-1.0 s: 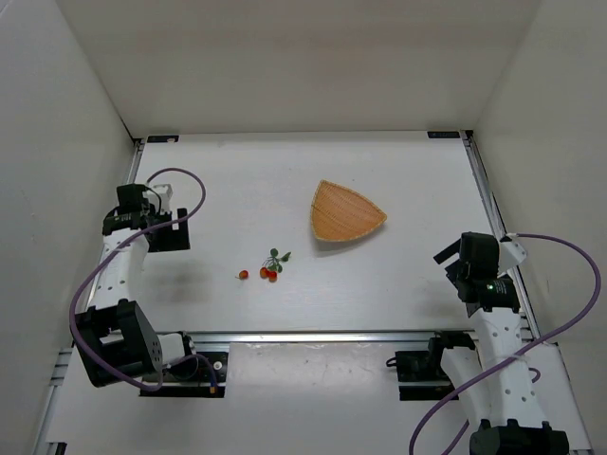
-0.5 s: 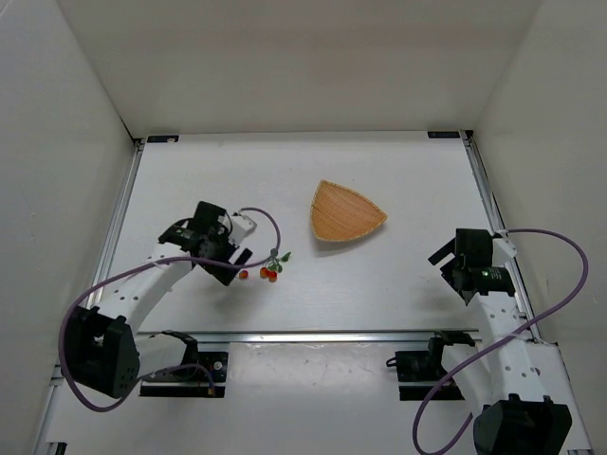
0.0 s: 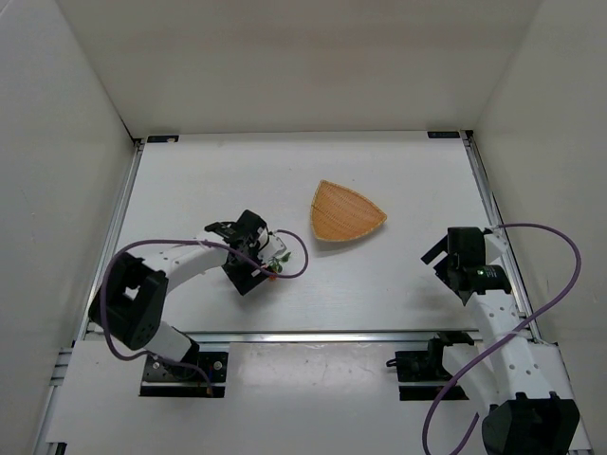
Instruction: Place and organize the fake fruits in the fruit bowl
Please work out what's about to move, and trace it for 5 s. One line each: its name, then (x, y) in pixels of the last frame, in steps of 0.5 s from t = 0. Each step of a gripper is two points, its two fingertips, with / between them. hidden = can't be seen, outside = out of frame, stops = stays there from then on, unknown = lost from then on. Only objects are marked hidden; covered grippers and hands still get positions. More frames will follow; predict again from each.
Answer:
red berry sprig with green leaves: (273, 265) (273, 265) (273, 265) (273, 265) (273, 265) (273, 265) (275, 267) (272, 269) (259, 250) (308, 209) (333, 204)
robot's left gripper: (231, 269)/(246, 291) (241, 273)/(247, 280) (243, 250)/(247, 256) (319, 189)/(323, 194) (322, 190)/(339, 211) (194, 166)/(223, 174) (170, 213)/(201, 215) (169, 216)/(199, 218) (168, 219)/(198, 221) stops
robot's right gripper: (433, 260)/(458, 284) (435, 259)/(461, 284) (436, 260)/(461, 284) (434, 262)/(460, 285) (414, 256)/(445, 272) (285, 241)/(315, 234) (265, 257)/(289, 255) (278, 261)/(279, 261) (268, 247)/(268, 247) (310, 195)/(310, 195) (323, 195)/(350, 203)

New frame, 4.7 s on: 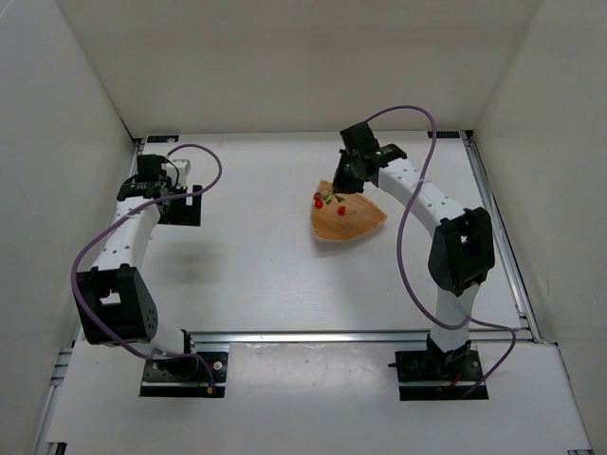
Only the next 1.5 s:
red berry sprig with green leaves: (326, 198) (338, 208) (347, 215) (347, 215)
robot's left gripper: (169, 222)/(199, 223) (168, 222)/(198, 223) (154, 231)/(184, 228) (152, 233)/(182, 229)
robot's right gripper: (334, 191)/(334, 191) (332, 190)/(360, 200) (437, 222)/(460, 245) (437, 229)/(461, 251)

